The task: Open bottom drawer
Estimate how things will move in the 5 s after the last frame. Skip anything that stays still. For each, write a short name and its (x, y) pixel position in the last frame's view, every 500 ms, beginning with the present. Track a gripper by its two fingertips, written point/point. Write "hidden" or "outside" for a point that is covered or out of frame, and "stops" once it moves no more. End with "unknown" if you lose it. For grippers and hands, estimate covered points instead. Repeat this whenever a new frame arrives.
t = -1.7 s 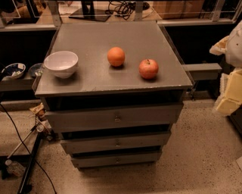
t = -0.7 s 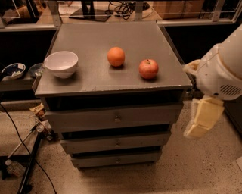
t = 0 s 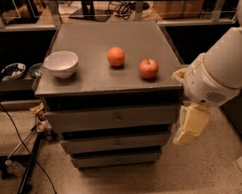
robot gripper with yellow fingers: (172, 76)/(176, 142) (159, 96)/(161, 164) (150, 109)/(152, 176) (143, 119)/(146, 185) (136, 129)/(140, 192) (135, 135)/(139, 192) (134, 140)/(139, 192) (133, 146)/(137, 192) (130, 153)/(132, 192) (128, 157)/(128, 192) (129, 156)/(126, 192)

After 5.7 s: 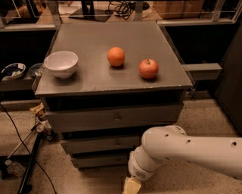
robot gripper with yellow fingers: (131, 154)/(124, 192) (132, 156)/(125, 192) (135, 158)/(126, 192) (134, 160)/(125, 192) (133, 160)/(123, 192) (133, 158)/(121, 191) (132, 157)/(121, 190) (131, 157)/(120, 189) (130, 157)/(119, 190) (129, 158)/(119, 190) (129, 159)/(118, 190)

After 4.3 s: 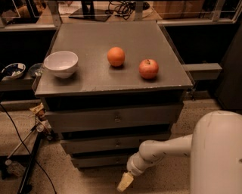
robot gripper with yellow fingers: (130, 158)/(119, 190) (129, 159)/(118, 190) (128, 158)/(118, 189) (128, 157)/(118, 186) (127, 155)/(118, 184) (129, 155)/(119, 184) (136, 155)/(125, 183) (135, 155)/(124, 181) (134, 153)/(123, 179) (133, 151)/(122, 177) (132, 150)/(121, 176)

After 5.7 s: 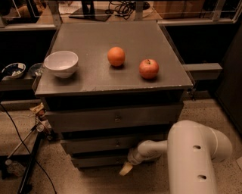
robot gripper with yellow fingers: (130, 150)/(121, 174) (133, 152)/(123, 178) (135, 154)/(126, 181) (135, 155)/(127, 183) (135, 154)/(126, 181) (134, 151)/(124, 176) (133, 150)/(124, 175) (133, 151)/(124, 177) (133, 153)/(125, 179) (135, 156)/(129, 183) (137, 156)/(131, 184)

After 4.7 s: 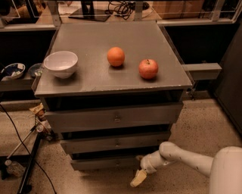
robot gripper with yellow fingers: (137, 157)/(132, 185) (137, 155)/(130, 183) (137, 153)/(129, 180) (137, 152)/(128, 178) (136, 151)/(127, 176) (136, 151)/(126, 175) (135, 151)/(127, 176) (133, 154)/(127, 170) (131, 157)/(128, 166) (130, 159)/(129, 164) (131, 158)/(130, 164)

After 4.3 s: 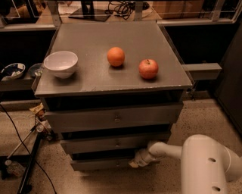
robot gripper with yellow fingers: (130, 160)/(129, 164) (131, 159)/(130, 164) (132, 158)/(131, 164) (133, 159)/(132, 165) (135, 164)/(134, 168) (137, 167)/(135, 171) (137, 167)/(135, 171) (140, 162)/(133, 178) (140, 158)/(132, 181) (140, 156)/(131, 181) (140, 154)/(130, 181)

